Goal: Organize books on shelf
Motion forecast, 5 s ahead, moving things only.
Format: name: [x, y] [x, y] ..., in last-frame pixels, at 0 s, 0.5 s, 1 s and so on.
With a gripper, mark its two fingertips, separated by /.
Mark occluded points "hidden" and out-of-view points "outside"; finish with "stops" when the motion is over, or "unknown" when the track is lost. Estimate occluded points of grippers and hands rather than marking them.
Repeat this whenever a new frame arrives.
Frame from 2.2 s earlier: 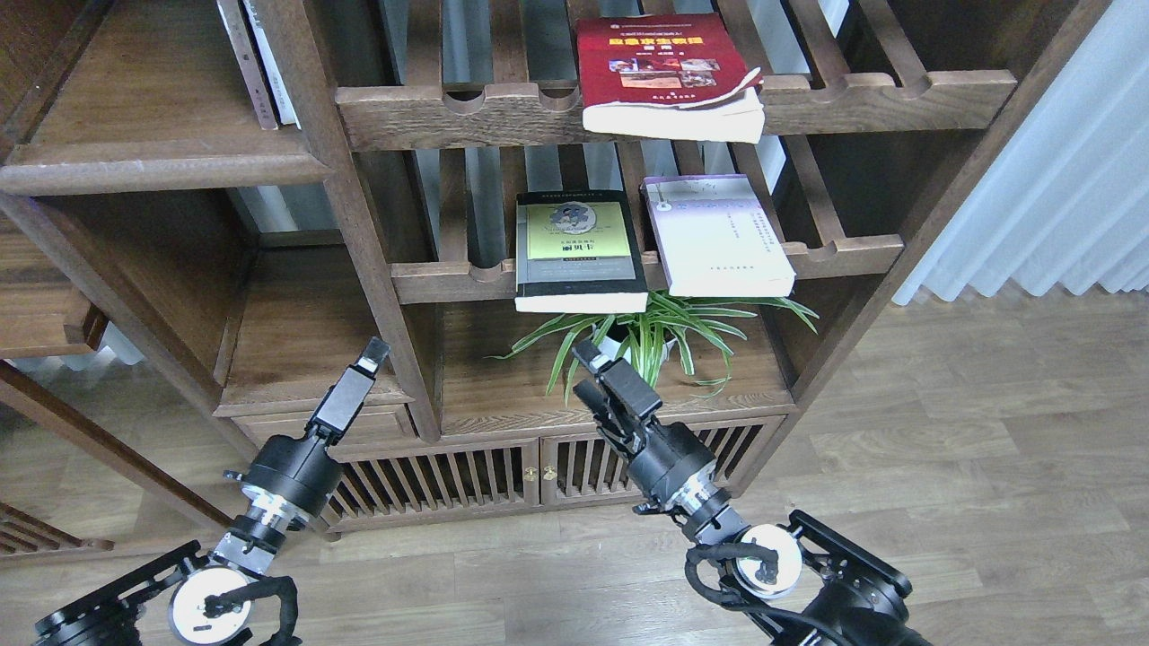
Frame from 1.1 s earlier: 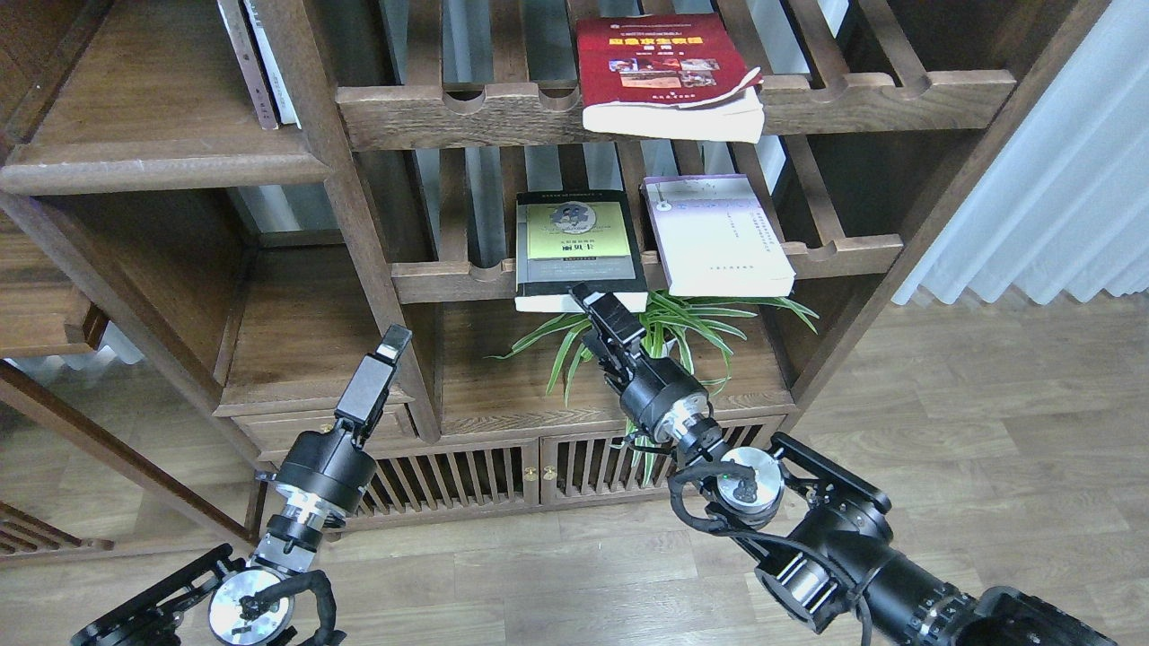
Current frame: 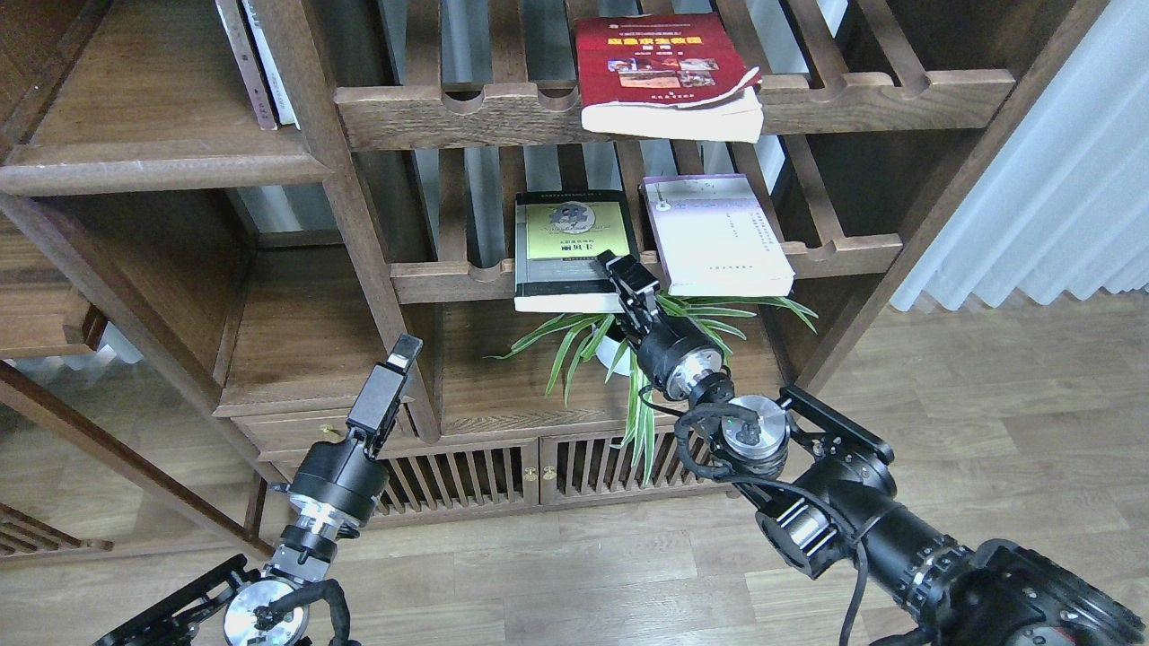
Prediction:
green and black book: [578, 249] [578, 246] [561, 247] [516, 285] [504, 328] [478, 358] [462, 380] [446, 402] [443, 406] stops
robot's left gripper: [377, 337]/[452, 374] [378, 342]/[453, 378] [411, 354]/[482, 390] [431, 355]/[497, 401] [404, 341]/[471, 385] [419, 358]/[478, 409] [403, 362]/[459, 412] [400, 365]/[453, 411] [421, 381]/[461, 418] [448, 406]/[468, 427] [458, 414]/[465, 421]
robot's right gripper: [632, 267]/[586, 293] [614, 269]/[603, 275] [597, 254]/[594, 256] [561, 314]/[558, 315] [555, 348]/[552, 350] [527, 370]/[524, 372] [515, 385]/[512, 388] [499, 406]/[496, 410] stops

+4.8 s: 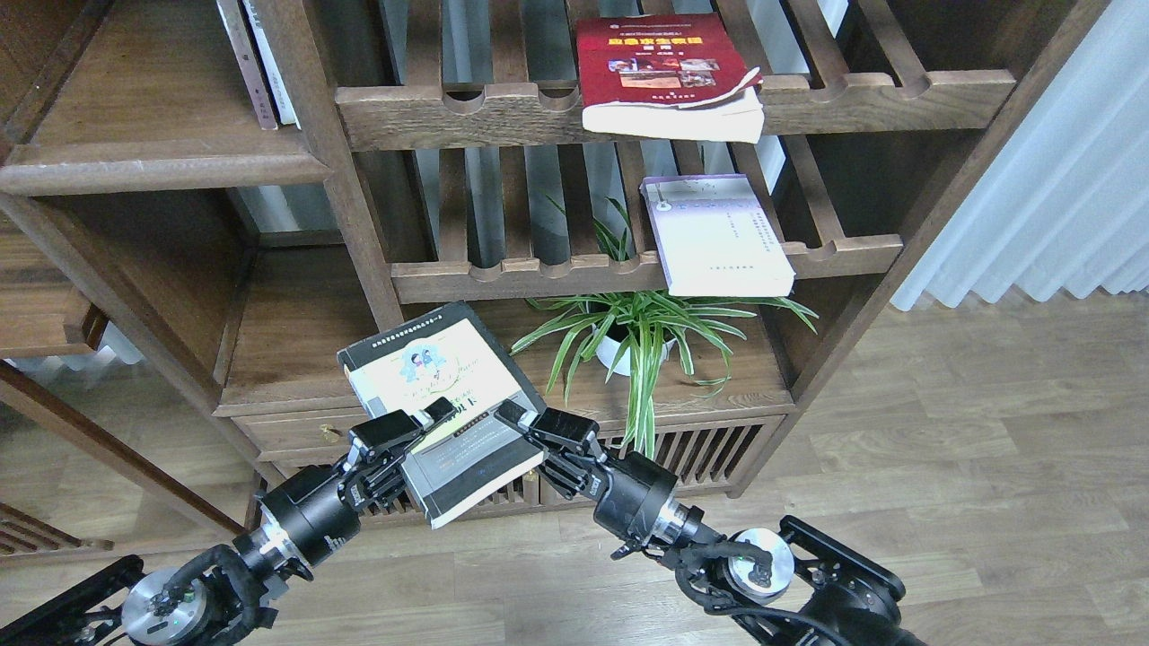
green and black book: [445, 413] [445, 413] [438, 416] [430, 432] [410, 413] [386, 308] [318, 267] [251, 222] [139, 159] [97, 99] [83, 36]
robot's left gripper: [456, 412]/[466, 423] [456, 415]/[462, 421] [450, 416]/[457, 423] [435, 436]/[439, 441] [419, 419]/[421, 424] [414, 334]/[415, 339] [316, 276]/[318, 282] [191, 216]/[194, 224] [112, 143]/[115, 148] [80, 17]/[80, 17] outside
robot's right gripper: [497, 410]/[494, 413] [501, 405]/[491, 418] [525, 398]/[481, 455] [593, 335]/[535, 379] [595, 326]/[539, 373] [591, 310]/[535, 359] [584, 297]/[528, 347] [583, 300]/[528, 351] [580, 305]/[526, 357] [575, 308]/[522, 362] [568, 314]/[516, 370]

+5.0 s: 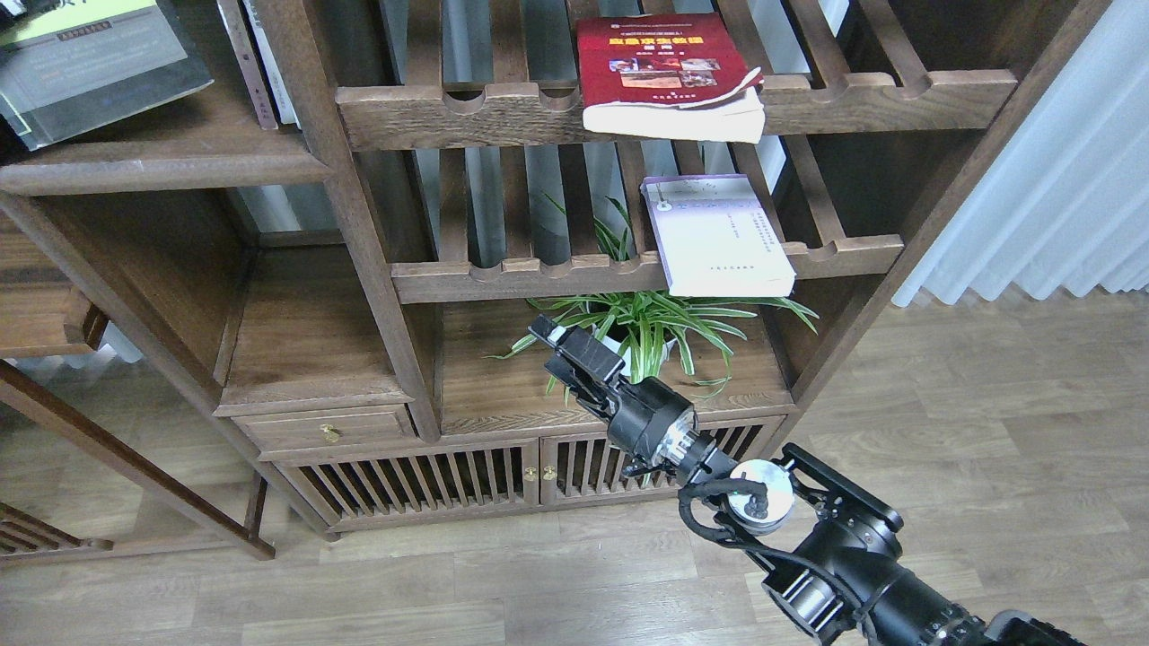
green and black book: [83, 36] [83, 21] [94, 15] [125, 11] [130, 11] [135, 11] [149, 16] [170, 25] [183, 36] stops
robot's left gripper: outside outside outside outside outside outside outside outside outside/[187, 2] outside outside
robot's right gripper: [568, 314]/[516, 370] [569, 315]/[517, 371] [569, 317]/[517, 373] [572, 328]/[520, 383] [572, 332]/[519, 388] [573, 334]/[520, 389] [576, 331]/[523, 386] [577, 332]/[524, 386] [578, 332]/[525, 386] [580, 340]/[527, 393] [583, 349]/[529, 402]

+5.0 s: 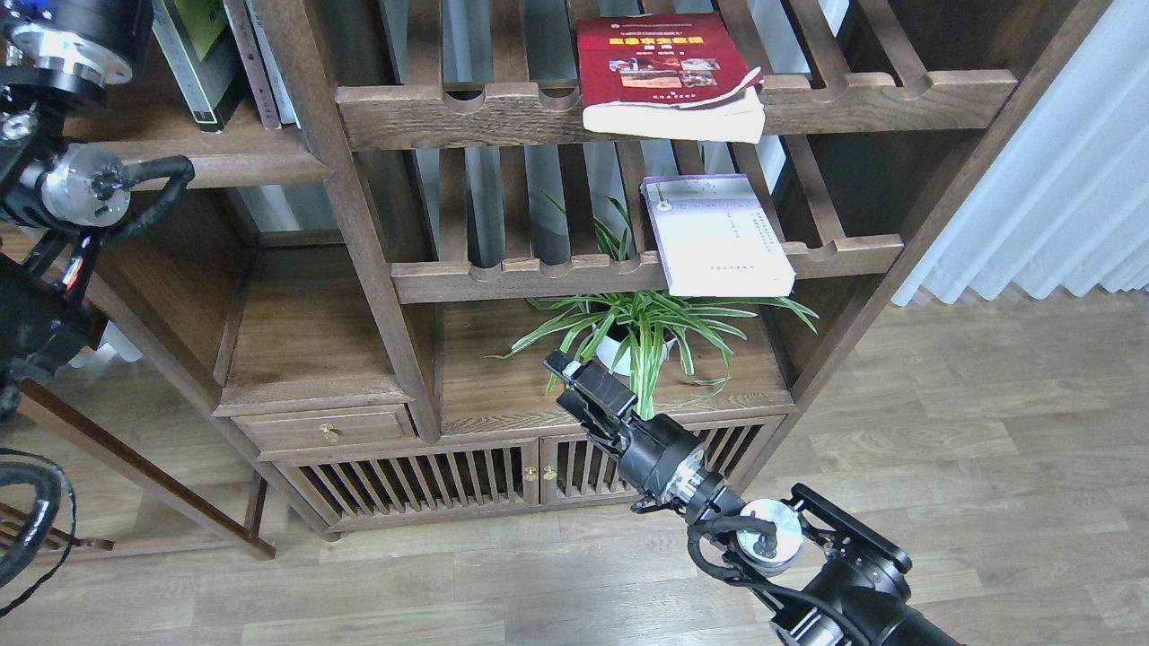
robot's left gripper: outside outside outside outside outside [308, 195]/[388, 208] [343, 232]/[426, 255] [372, 259]/[446, 289] [371, 265]/[452, 298] [371, 271]/[455, 308] [370, 270]/[454, 308]
robot's right gripper: [583, 349]/[529, 402] [583, 351]/[530, 405] [585, 357]/[532, 409] [583, 354]/[529, 407] [583, 343]/[527, 397] [590, 310]/[530, 362] [622, 268]/[556, 315] [689, 257]/[620, 288] [749, 265]/[684, 282] [761, 267]/[704, 279] [749, 244]/[745, 244]

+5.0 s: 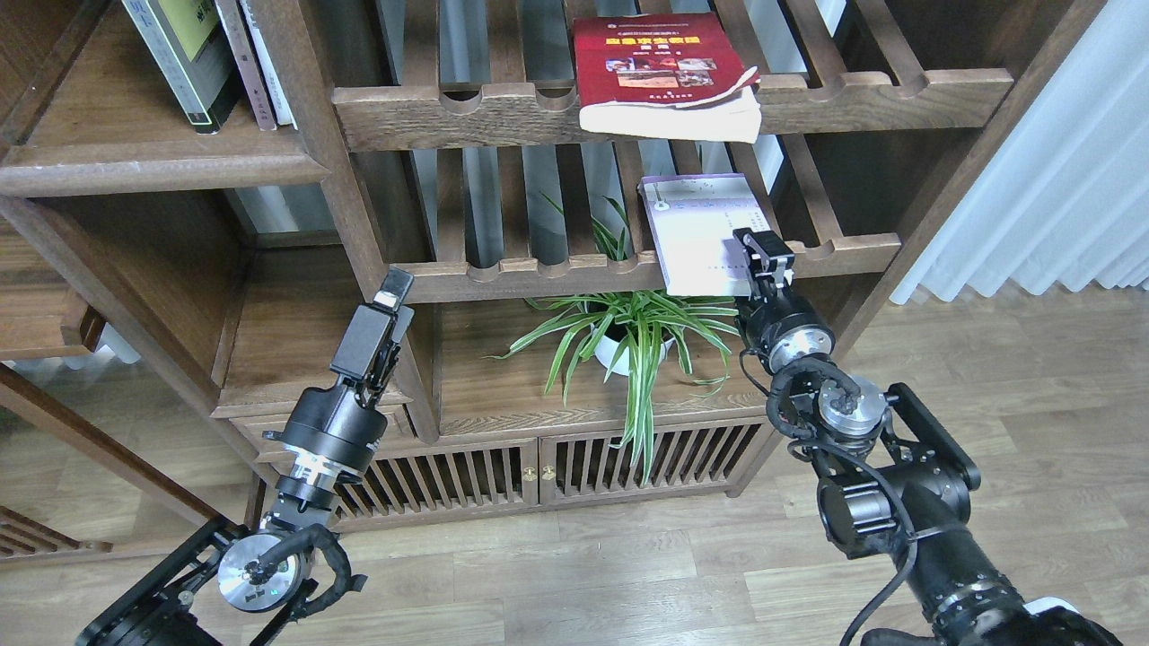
white and lavender book: [715, 235] [706, 226] [674, 233] [619, 294] [551, 350] [525, 366] [515, 373] [511, 370] [509, 371] [511, 375] [491, 361]
robot's left gripper: [370, 271]/[454, 308] [370, 265]/[454, 304] [426, 289]/[495, 343] [448, 309]/[507, 375] [446, 343]/[503, 406] [453, 357]/[509, 420] [486, 355]/[531, 404] [516, 357]/[526, 367] [519, 363]/[522, 366] [518, 366]/[522, 370] [487, 355]/[492, 361]
robot's right gripper: [746, 245]/[743, 246] [740, 249]/[736, 250] [712, 266]/[708, 267] [650, 322]/[647, 323] [602, 365]/[599, 367] [577, 376]/[574, 378] [572, 381]/[568, 384] [570, 379]/[566, 381] [571, 385]/[557, 395] [594, 377]/[538, 424] [672, 332]/[609, 362]

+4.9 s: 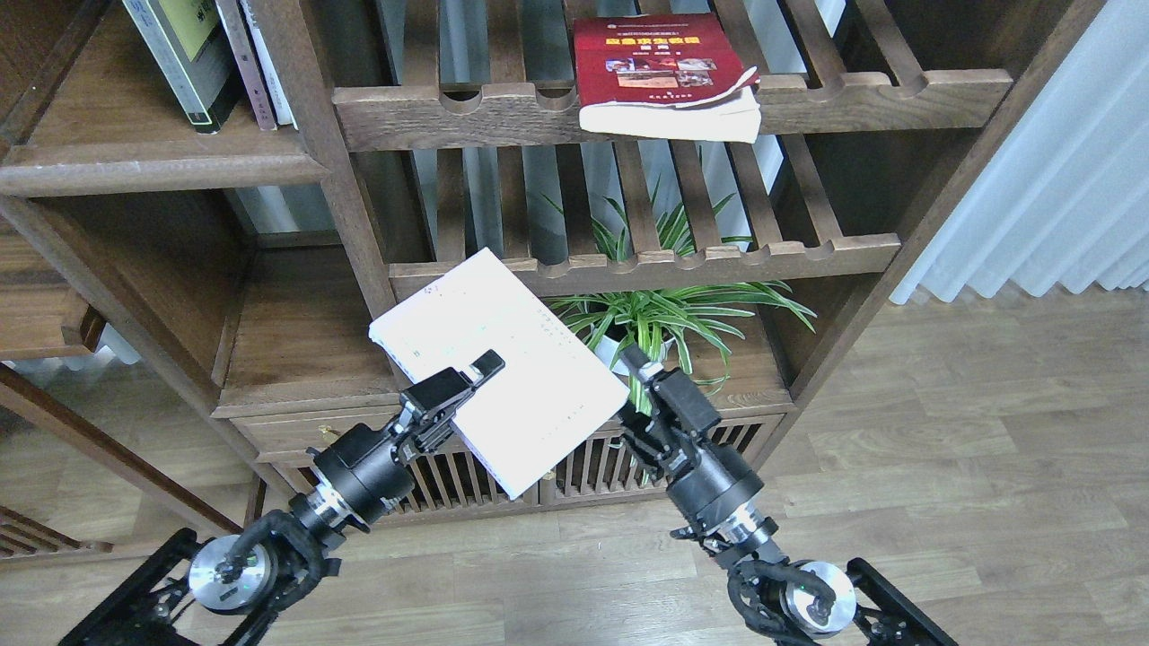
white and lavender book: [499, 370] [449, 312] [379, 312] [235, 257] [144, 207] [85, 170] [33, 110] [16, 49] [30, 33] [66, 32] [91, 26]
robot's left gripper: [499, 358]/[503, 363] [455, 304]/[460, 312] [366, 301]/[370, 311] [231, 242]/[236, 252] [151, 193]/[157, 204] [78, 159]/[84, 167] outside/[4, 101] outside outside outside outside
robot's right gripper: [657, 341]/[594, 375] [686, 307]/[619, 336] [675, 303]/[610, 334] [670, 286]/[604, 318] [666, 285]/[600, 318] [665, 283]/[598, 316] [658, 285]/[592, 320] [651, 287]/[584, 324] [644, 291]/[578, 329] [636, 299]/[570, 338] [634, 300]/[568, 340]

